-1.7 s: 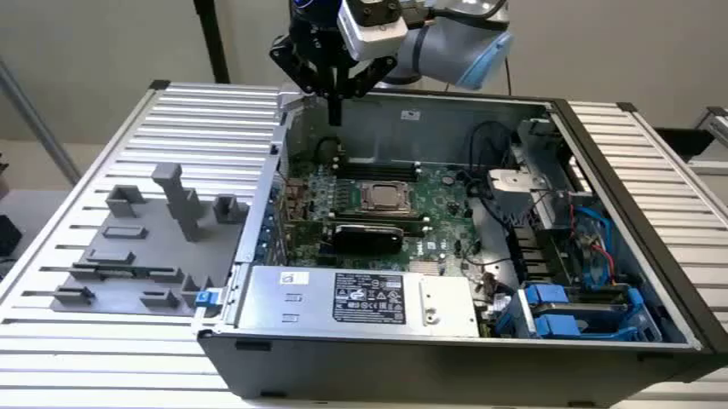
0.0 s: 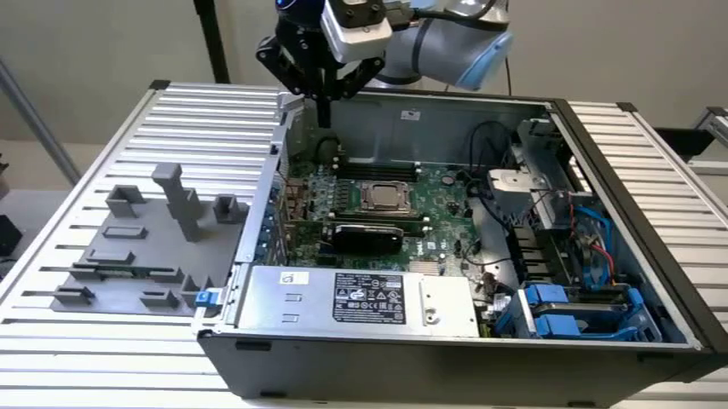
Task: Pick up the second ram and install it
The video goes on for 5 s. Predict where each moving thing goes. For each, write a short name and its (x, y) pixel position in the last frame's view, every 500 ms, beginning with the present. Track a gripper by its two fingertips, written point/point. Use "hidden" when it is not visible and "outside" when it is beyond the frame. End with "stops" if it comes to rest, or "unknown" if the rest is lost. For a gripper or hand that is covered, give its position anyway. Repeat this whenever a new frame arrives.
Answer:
gripper: (329, 123)/(329, 123) (308, 127)/(308, 127) (288, 130)/(288, 130) (267, 131)/(267, 131) (247, 133)/(247, 133) (227, 136)/(227, 136) (207, 140)/(207, 140) (188, 144)/(188, 144) (170, 149)/(170, 149) (152, 153)/(152, 153) (134, 158)/(134, 158)

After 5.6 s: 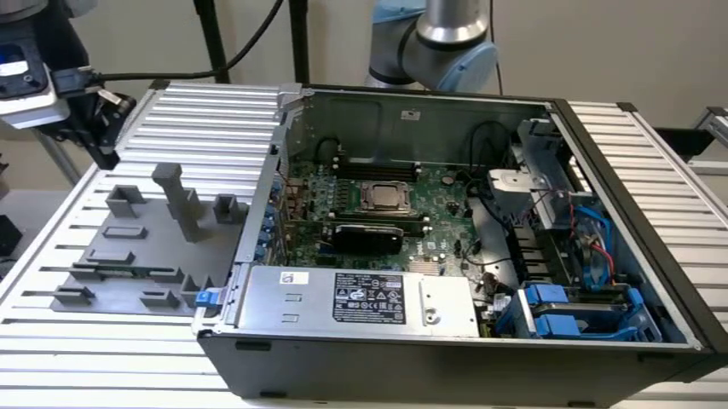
gripper: (113, 163)/(113, 163) (99, 171)/(99, 171) (91, 183)/(91, 183) (89, 191)/(89, 191) (89, 194)/(89, 194) (89, 194)/(89, 194) (89, 194)/(89, 194) (89, 194)/(89, 194) (90, 196)/(90, 196) stops

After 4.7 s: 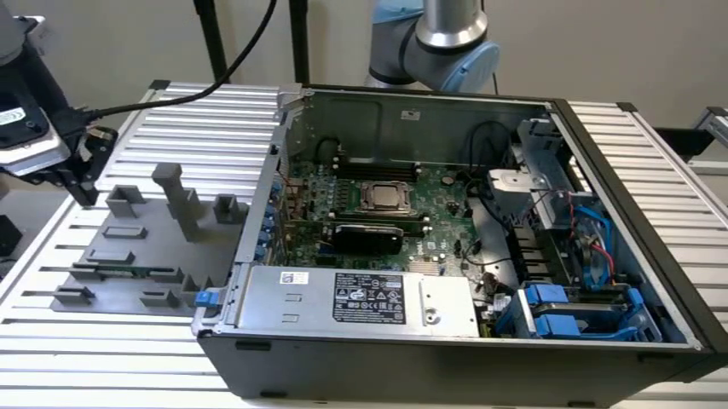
gripper: (91, 199)/(91, 199) (91, 201)/(91, 201) (92, 203)/(92, 203) (92, 205)/(92, 205) (92, 207)/(92, 207) (92, 209)/(92, 209) (92, 212)/(92, 212) (92, 214)/(92, 214) (92, 216)/(92, 216) stops

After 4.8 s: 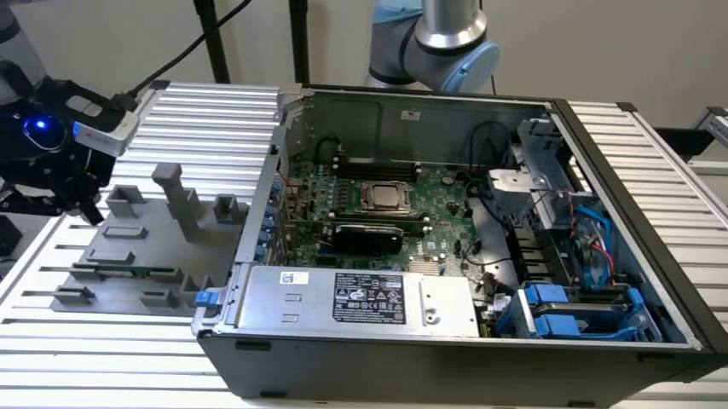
gripper: (94, 219)/(94, 219) (95, 222)/(95, 222) (97, 225)/(97, 225) (98, 228)/(98, 228) (100, 232)/(100, 232) (103, 236)/(103, 236) (107, 239)/(107, 239) (128, 208)/(94, 261) (131, 210)/(97, 264) (133, 215)/(100, 268) (135, 219)/(103, 272)

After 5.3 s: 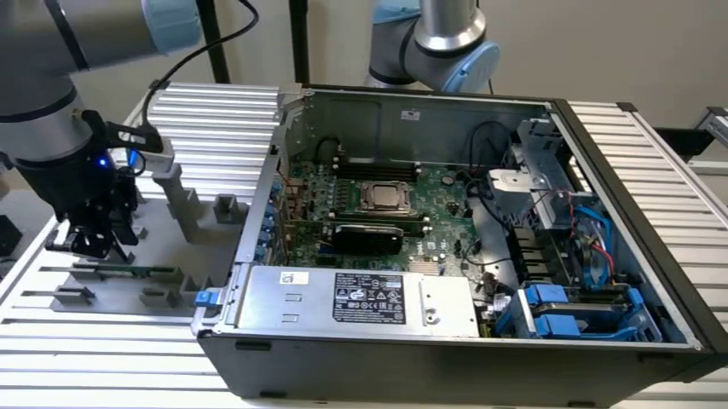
gripper: (136, 222)/(104, 275) (138, 226)/(107, 279) (139, 232)/(109, 284) (140, 237)/(110, 290) (140, 239)/(110, 292) (139, 239)/(111, 292) (139, 240)/(111, 293) (139, 240)/(111, 293) (139, 240)/(111, 293) (129, 271)/(129, 271) (129, 271)/(129, 271)

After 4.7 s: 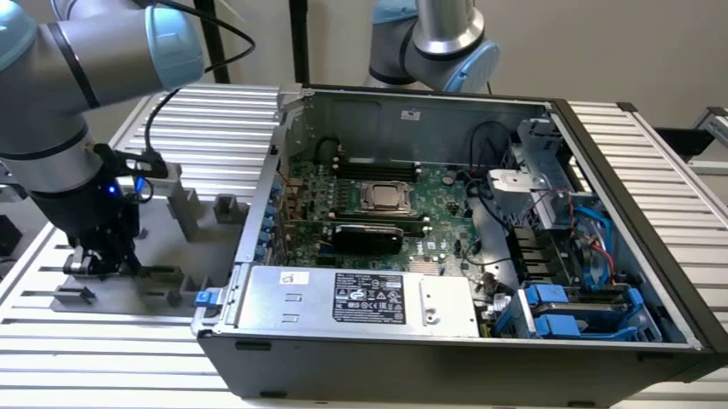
green RAM module: (125, 272) (125, 272) (125, 272) (125, 272) (125, 272) (125, 271) (123, 269) (118, 261) (114, 252) (109, 244) (103, 233)
gripper: (129, 271)/(129, 271) (129, 271)/(129, 271) (129, 271)/(129, 271) (129, 271)/(129, 271) (129, 271)/(129, 271) (129, 271)/(129, 271) (128, 269)/(128, 269) (125, 264)/(125, 264) (118, 254)/(118, 254) (111, 243)/(111, 243) (104, 232)/(104, 232)

